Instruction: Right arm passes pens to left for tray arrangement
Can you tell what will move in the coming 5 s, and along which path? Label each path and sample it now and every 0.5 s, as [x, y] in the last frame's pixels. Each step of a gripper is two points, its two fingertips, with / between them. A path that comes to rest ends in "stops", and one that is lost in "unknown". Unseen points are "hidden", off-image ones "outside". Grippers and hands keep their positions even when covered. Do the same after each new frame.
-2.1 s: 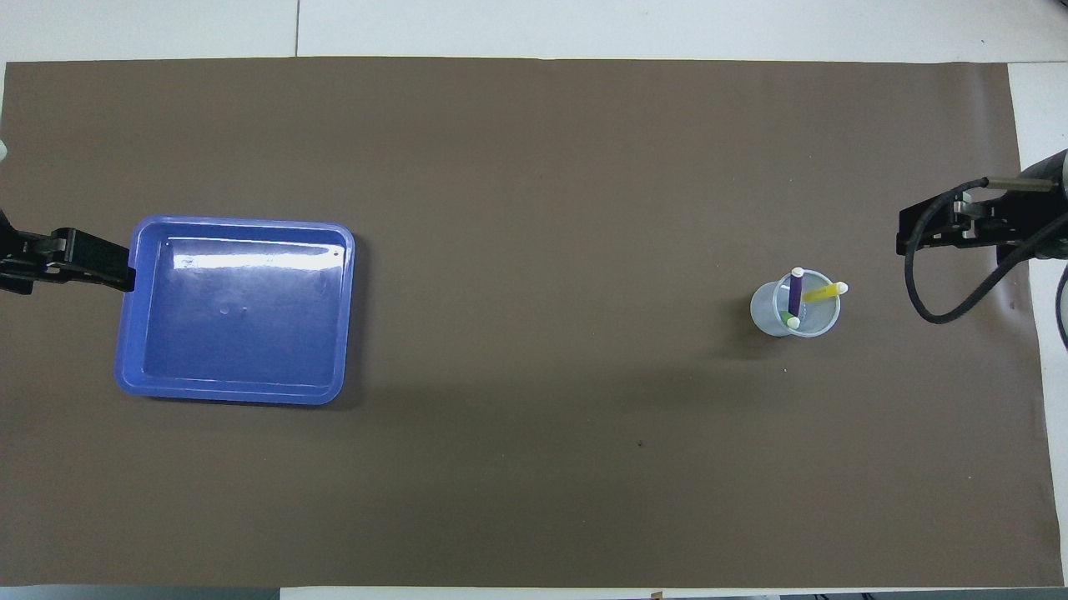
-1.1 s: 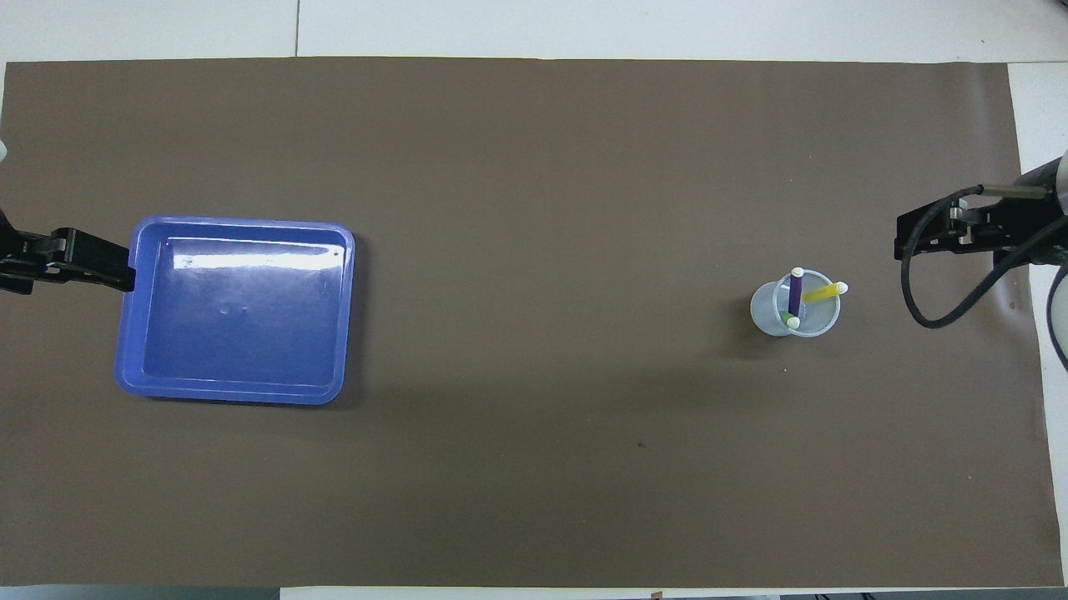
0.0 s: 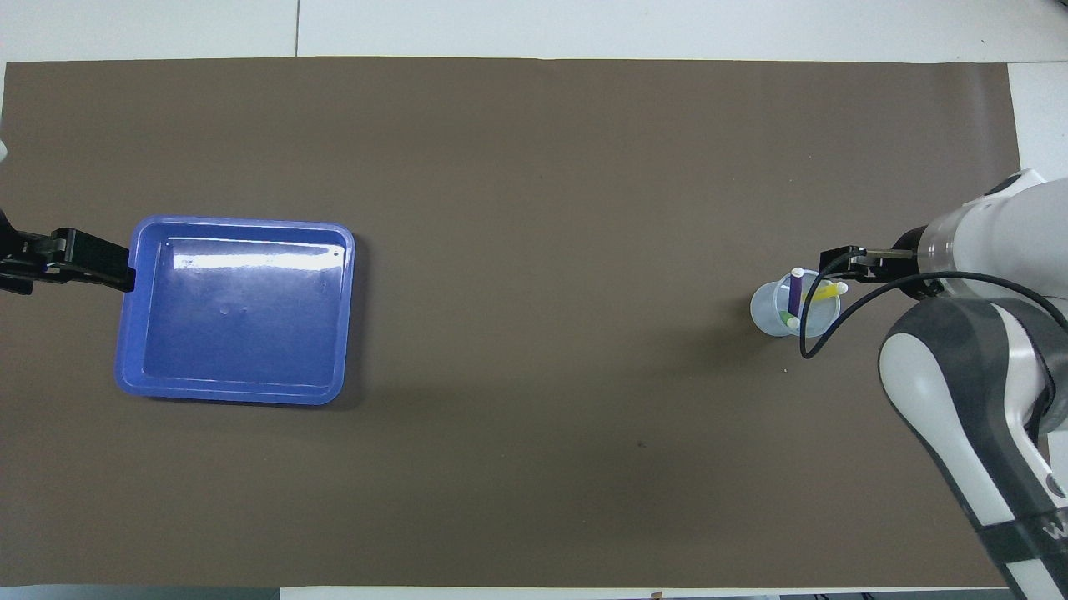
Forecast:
yellow pen: [811, 298] [811, 298] [811, 298] [811, 298] [816, 296] [823, 286] [751, 275] [610, 255] [447, 253] [382, 234] [339, 252]
robot's left gripper: [122, 279]/[25, 282] [122, 279]/[25, 282] [123, 280]/[26, 283] [125, 282]/[29, 285] [125, 283]/[29, 286] [123, 288]/[29, 292] [140, 291]/[87, 321] [193, 267]/[183, 318] [234, 263]/[246, 328] [252, 242]/[274, 314] [282, 226]/[308, 298]
robot's right gripper: [879, 280]/[815, 273] [859, 284]/[803, 278] [854, 293]/[807, 287] [845, 292]/[817, 289] [844, 285]/[833, 283] [887, 279]/[874, 277] [800, 275]/[789, 267] [611, 262]/[605, 248] [470, 260]/[468, 243] [387, 241]/[386, 224] [345, 279]/[343, 262]

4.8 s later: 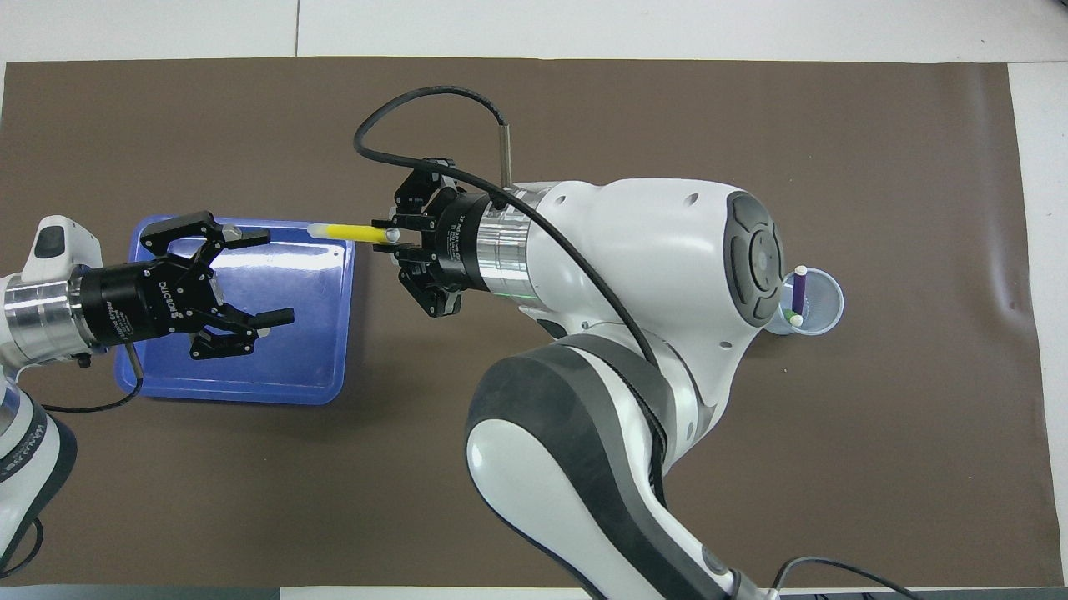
yellow pen: [354, 233] [314, 284] [310, 285] [311, 282] [313, 276] [313, 274] [311, 269] [313, 286] [287, 297] [269, 306] [262, 308]
robot's left gripper: [272, 233]/[295, 305] [289, 228]/[312, 290] [296, 237]/[313, 281] [288, 237]/[305, 281] [299, 257]/[304, 271] [292, 255]/[297, 269] [283, 248]/[289, 262] [302, 267]/[299, 278] [262, 263]/[253, 270] [270, 274]/[259, 276] [266, 280]/[255, 280]
robot's right gripper: [360, 261]/[359, 245] [339, 294]/[337, 278] [339, 294]/[337, 278] [339, 293]/[337, 277] [340, 285]/[338, 268] [351, 309]/[344, 258] [457, 299]/[428, 218] [636, 273]/[579, 220] [791, 249]/[720, 225] [918, 233]/[833, 221] [1003, 237]/[907, 232]

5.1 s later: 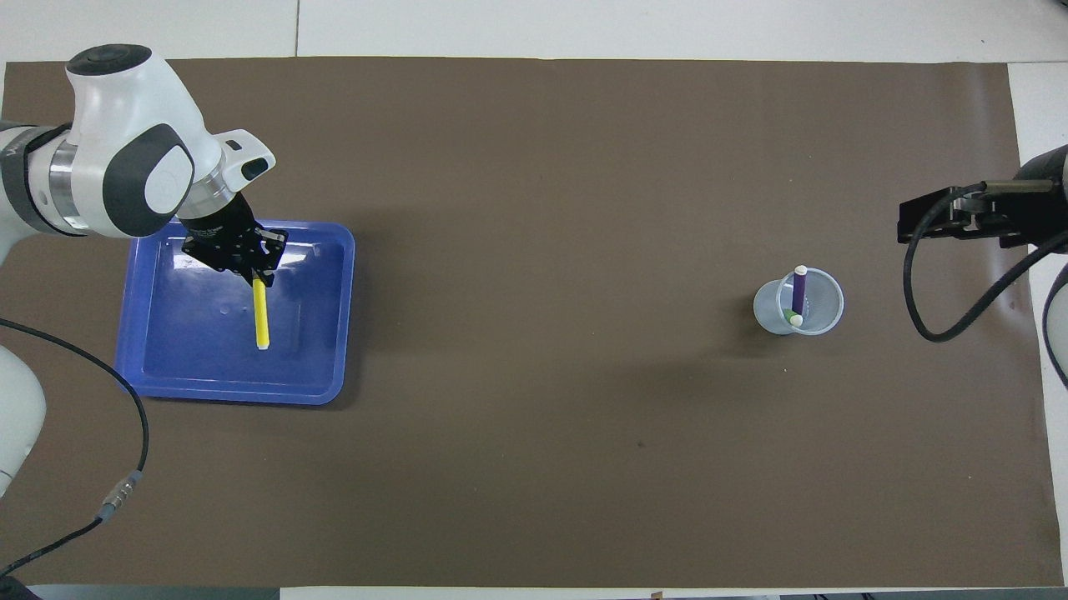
yellow pen: [260, 308] [274, 315] [250, 311] [234, 310] stops
green pen: [789, 315] [789, 315] [789, 315] [789, 315] [789, 315] hidden hidden hidden hidden [830, 308] [682, 304]
robot's left gripper: [267, 281]/[256, 281] [281, 290]/[265, 290] [296, 282]/[237, 283] [294, 281]/[234, 282] [285, 251]/[224, 261] [261, 208]/[211, 248] [245, 199]/[213, 257] [233, 200]/[220, 267] [233, 202]/[221, 269] [236, 189]/[235, 264] [255, 187]/[264, 269]
robot's right gripper: [1004, 237]/[907, 233] [1005, 241]/[908, 238] [1001, 248]/[904, 245] [945, 265]/[857, 265] [874, 292]/[801, 294] [836, 311]/[773, 318] [820, 312]/[777, 319] [803, 313]/[790, 316] [842, 307]/[827, 309] [861, 310]/[844, 311] [708, 305]/[695, 299]

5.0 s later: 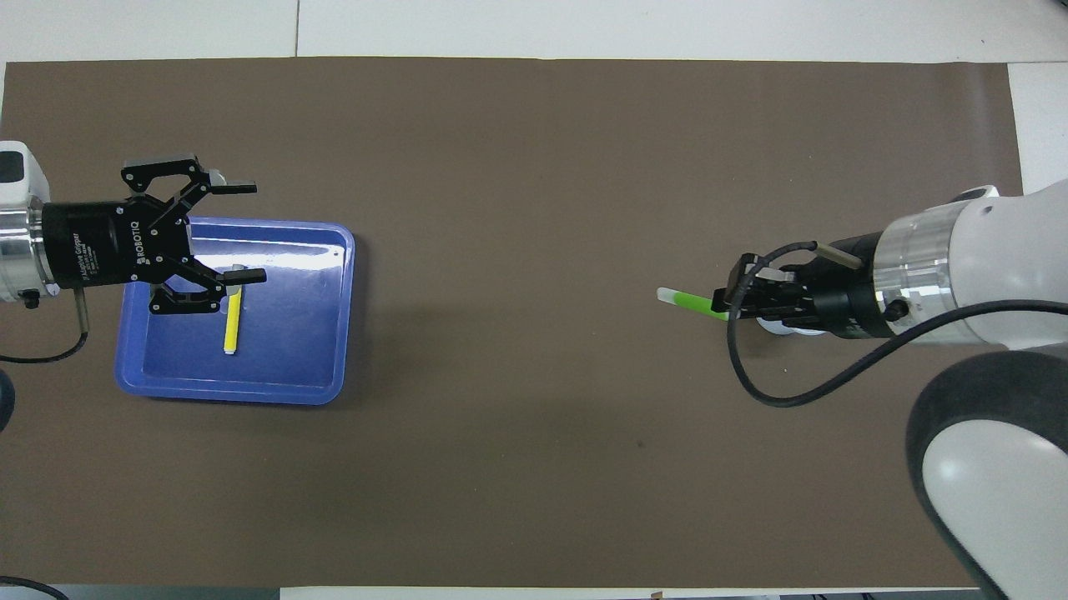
green pen: [704, 307] [499, 284] [442, 274] [357, 279] [347, 273] [339, 268] [337, 270] [336, 265] [332, 256] [325, 278] [265, 297]
robot's left gripper: [252, 187]/[261, 269] [292, 203]/[303, 285] [302, 191]/[318, 277] [299, 187]/[316, 268] [306, 193]/[321, 263] [315, 206]/[325, 259] [318, 219]/[326, 260] [317, 238]/[320, 257] [307, 233]/[311, 251] [298, 254]/[298, 269] [244, 265]/[236, 274]
robot's right gripper: [729, 307]/[716, 302] [518, 290]/[507, 279] [413, 301]/[405, 288] [390, 294]/[382, 281] [379, 292]/[371, 278] [375, 286]/[367, 271] [371, 284]/[364, 270] [368, 281]/[360, 266] [397, 304]/[363, 249] [522, 263]/[472, 205] [691, 244]/[625, 214]

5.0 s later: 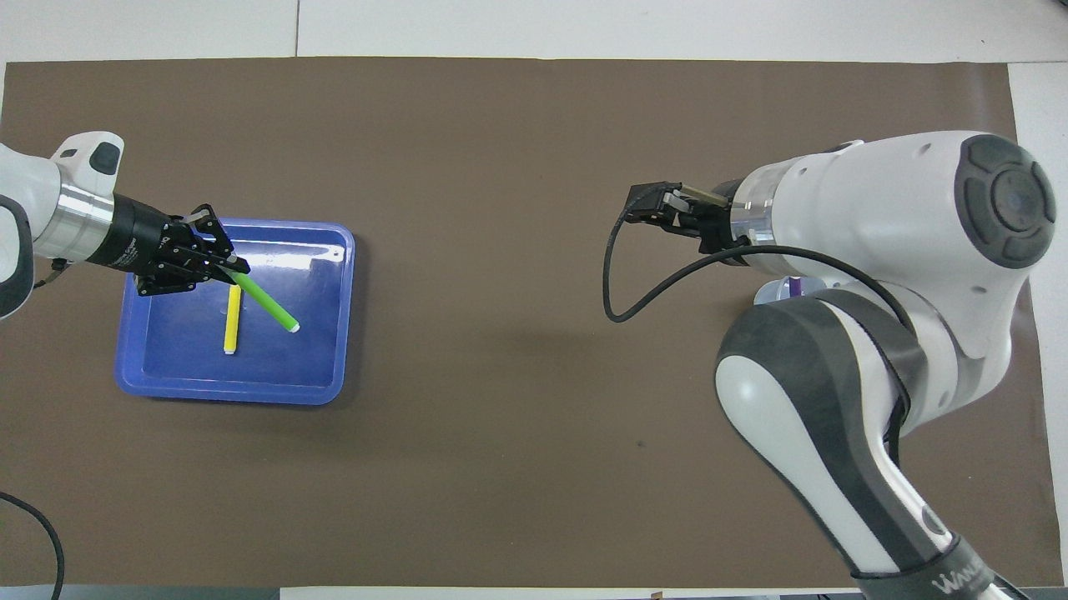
purple pen: [794, 297] [794, 297] [794, 297] [794, 297] [794, 297] [797, 297] [831, 293] [858, 289] [702, 275] [523, 238] [412, 252]
robot's left gripper: [242, 266]/[233, 274] [259, 289]/[248, 292] [263, 290]/[250, 291] [280, 285]/[242, 290] [288, 279]/[226, 286] [273, 233]/[213, 259] [253, 219]/[211, 275] [240, 242]/[228, 314] [248, 238]/[257, 318] [306, 230]/[315, 313] [323, 229]/[337, 313]
robot's right gripper: [698, 242]/[631, 214] [829, 241]/[757, 236] [812, 260]/[755, 268] [803, 269]/[764, 277] [813, 267]/[777, 276] [803, 272]/[791, 275] [828, 261]/[815, 264] [882, 252]/[867, 254] [753, 259]/[741, 252] [535, 222]/[530, 207] [436, 250]/[432, 234]

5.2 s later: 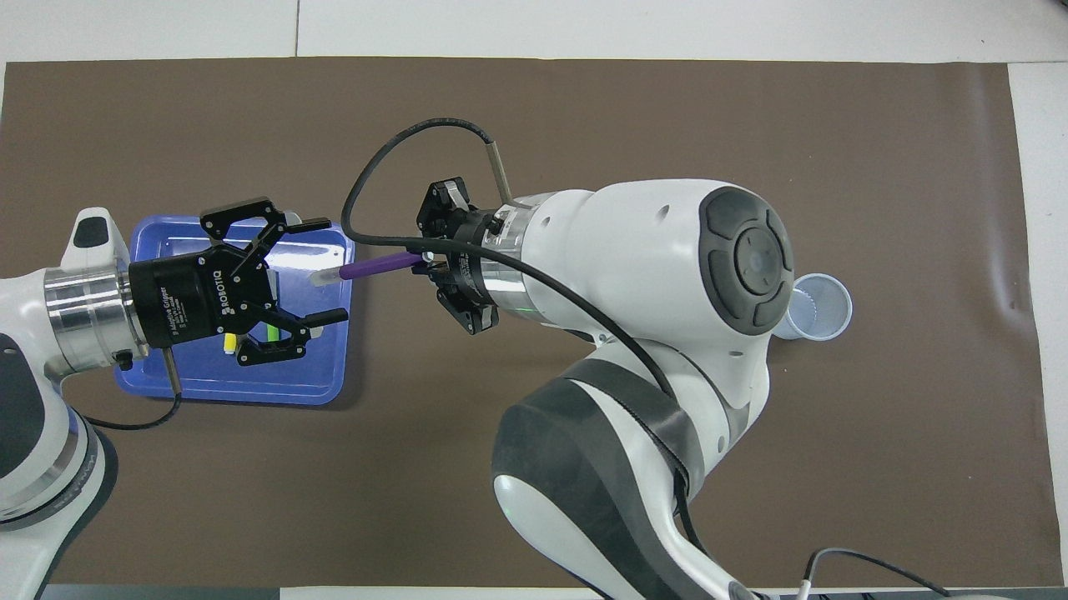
purple pen: [370, 267] [345, 288] [347, 288] [350, 287] [353, 285] [339, 292] [284, 292] [232, 301] [181, 310] stops
robot's left gripper: [326, 223]/[342, 307] [333, 243]/[349, 322] [335, 250]/[348, 311] [344, 270]/[348, 289] [340, 269]/[344, 286] [324, 279]/[325, 293] [269, 277]/[263, 288] [184, 301]/[172, 306] [172, 296]/[159, 297] [179, 301]/[167, 302] [195, 298]/[151, 302]
robot's right gripper: [418, 264]/[414, 248] [397, 283]/[392, 267] [398, 282]/[393, 266] [400, 281]/[395, 265] [418, 293]/[406, 259] [575, 255]/[526, 183] [753, 226]/[684, 192] [894, 213]/[814, 205] [993, 233]/[902, 225] [1017, 261]/[923, 251] [1002, 262]/[907, 255]

